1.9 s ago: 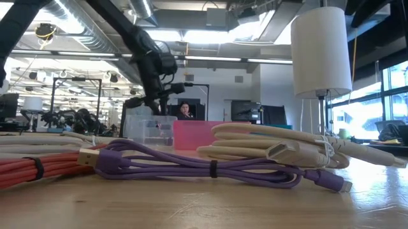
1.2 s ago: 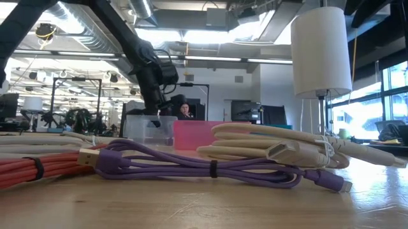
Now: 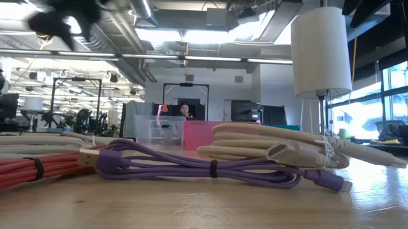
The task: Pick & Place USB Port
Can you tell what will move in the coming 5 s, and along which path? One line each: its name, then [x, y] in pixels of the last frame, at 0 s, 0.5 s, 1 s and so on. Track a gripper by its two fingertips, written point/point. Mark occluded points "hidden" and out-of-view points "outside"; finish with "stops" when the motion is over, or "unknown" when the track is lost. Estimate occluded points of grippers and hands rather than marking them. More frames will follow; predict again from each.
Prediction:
teal coiled cable: hidden hidden hidden hidden [11, 102] [99, 31] [134, 39] [150, 71] [166, 103] [162, 117] [157, 130]
robot's left gripper: [71, 51]/[85, 43] outside/[13, 79] outside outside outside [114, 22]/[115, 21] [165, 44]/[166, 43] [178, 85]/[179, 85] [169, 105]/[170, 104] [160, 120]/[162, 119] [158, 132]/[160, 132]
robot's right gripper: [344, 16]/[352, 27] [344, 15]/[352, 27] [343, 14]/[351, 27] [343, 14]/[351, 27] [343, 14]/[351, 27] [342, 13]/[350, 26] [334, 5]/[343, 21] [332, 2]/[341, 19] [336, 0]/[344, 18] [340, 7]/[347, 23] [340, 6]/[347, 23]

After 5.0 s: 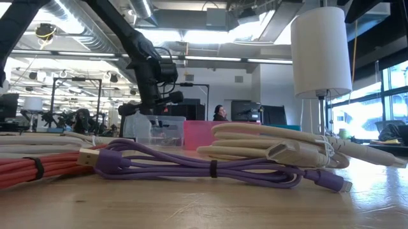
teal coiled cable: [157, 130] [159, 140] stops
robot's left gripper: [158, 132]/[160, 132] [161, 132]/[168, 129] [165, 70]/[172, 62] [69, 18]/[80, 8] outside outside outside outside outside outside outside
robot's right gripper: [340, 6]/[347, 23] [339, 5]/[346, 22] [339, 6]/[346, 23] [339, 6]/[346, 23] [343, 14]/[350, 27] [349, 14]/[355, 28] [348, 13]/[355, 27] [349, 9]/[356, 25] stops

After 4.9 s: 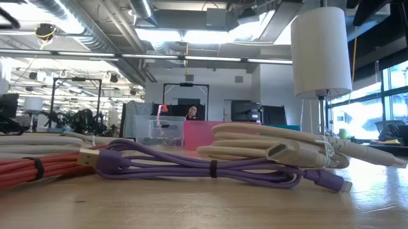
pink coiled cable: hidden hidden [29, 61] [120, 54] [154, 72] [171, 91] [163, 109] [161, 124] [160, 131] [160, 137] [161, 139]
robot's left gripper: outside outside [50, 44]/[51, 43] [126, 52]/[127, 52] [171, 65]/[172, 65] [173, 96]/[173, 96] [160, 113]/[160, 113] [167, 128]/[168, 128] [160, 131]/[160, 131] [158, 143]/[158, 143] [159, 141]/[166, 139]
robot's right gripper: [349, 9]/[356, 25] [347, 6]/[354, 24] [342, 7]/[349, 24] [327, 1]/[336, 20] outside/[329, 20] outside/[338, 20] [330, 2]/[340, 23] [330, 1]/[340, 23] [331, 2]/[341, 23] [330, 2]/[340, 23] [329, 3]/[338, 24]

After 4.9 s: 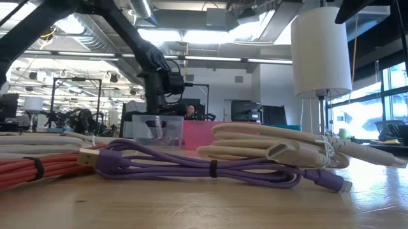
robot's left gripper: [158, 142]/[164, 141] [156, 120]/[167, 117] [130, 39]/[138, 31] [59, 12]/[72, 3] [3, 107]/[28, 102] [22, 142]/[46, 137] [22, 154]/[44, 150] [40, 144]/[41, 144] [114, 36]/[114, 36] outside outside
robot's right gripper: [329, 3]/[338, 24] [329, 3]/[338, 24] [328, 3]/[338, 24] [323, 6]/[333, 25] [326, 5]/[334, 25] [327, 5]/[334, 25] [328, 5]/[334, 25] [328, 5]/[334, 25] [319, 12]/[329, 29] outside outside

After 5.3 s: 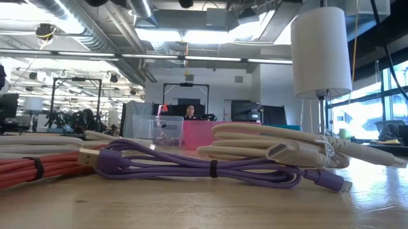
green coiled cable: hidden hidden hidden hidden hidden [261, 41] [259, 63] [262, 84] [264, 104] [267, 119] hidden
robot's left gripper: outside outside outside outside outside [201, 11]/outside [195, 23]/outside [188, 32]/[188, 9] [180, 9]/outside outside outside
robot's right gripper: outside outside outside outside outside [260, 32]/[261, 32] [252, 64]/[253, 64] [260, 86]/[260, 86] [258, 107]/[258, 107] [261, 119]/[261, 119] [261, 132]/[262, 132]

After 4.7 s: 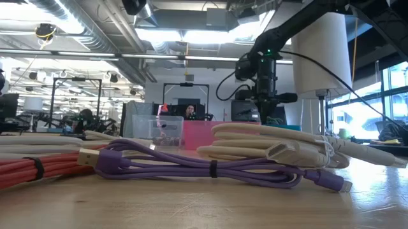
white HDMI cable: [290, 147] [290, 147] [290, 147] [290, 147] [290, 147] [290, 147] [290, 147] [290, 147] [293, 147] [300, 146] [301, 153]
robot's left gripper: outside outside outside outside outside outside outside outside outside outside [158, 3]/outside
robot's right gripper: [265, 125]/[265, 125] [263, 137]/[264, 137] [253, 137]/[262, 138] [245, 126]/[259, 128] [232, 94]/[244, 99] outside/[255, 5] outside/[267, 1] [212, 13]/[213, 57] [208, 89]/[207, 126] [212, 155]/[211, 174] [214, 168]/[214, 169]

